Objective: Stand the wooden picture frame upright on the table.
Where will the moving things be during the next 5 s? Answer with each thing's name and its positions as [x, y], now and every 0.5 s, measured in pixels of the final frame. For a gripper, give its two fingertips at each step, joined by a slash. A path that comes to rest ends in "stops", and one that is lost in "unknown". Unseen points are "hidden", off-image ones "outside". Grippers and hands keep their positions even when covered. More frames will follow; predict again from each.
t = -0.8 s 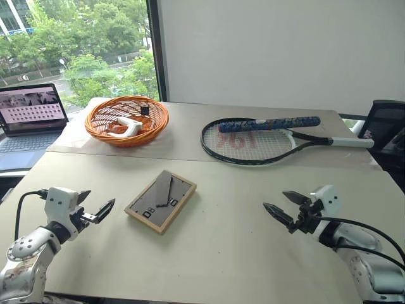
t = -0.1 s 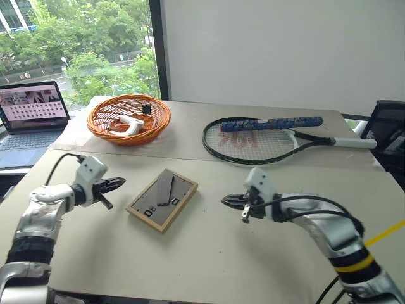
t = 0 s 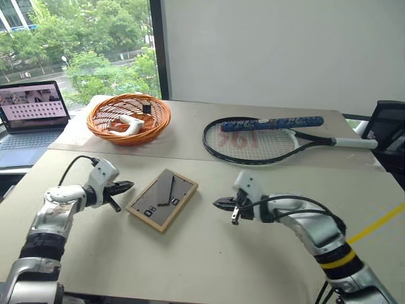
wooden picture frame: [162, 201] [189, 208] [201, 211] [199, 212] [199, 211] [202, 207] [200, 194] [200, 189] stops
left gripper: [134, 183]/[130, 184] [165, 203]/[162, 205] [167, 206]/[165, 208] [171, 212]/[167, 215] [190, 219]/[184, 223] [199, 218]/[194, 222] [192, 206]/[188, 211] [192, 202]/[187, 207] [192, 204]/[187, 208] [193, 199]/[188, 203] [190, 199]/[186, 203]
right gripper: [213, 203]/[216, 203] [218, 208]/[220, 210] [238, 211]/[240, 212] [242, 217]/[245, 216] [230, 218]/[232, 219] [221, 216]/[222, 219] [218, 193]/[221, 190] [204, 191]/[209, 178] [207, 192]/[214, 177] [197, 198]/[205, 177] [207, 192]/[213, 172]

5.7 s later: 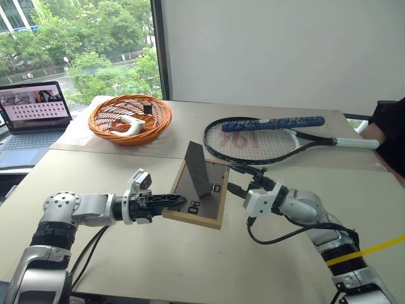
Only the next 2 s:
wooden picture frame: [198, 193] [196, 191] [193, 161] [203, 155] [209, 155]
left gripper: [187, 199]/[182, 202] [188, 193]/[185, 198] [140, 176]/[139, 185] [135, 174]/[144, 187] [132, 174]/[146, 188]
right gripper: [221, 184]/[225, 165] [219, 185]/[223, 172] [218, 168]/[225, 157] [217, 173]/[222, 168] [216, 179]/[221, 176]

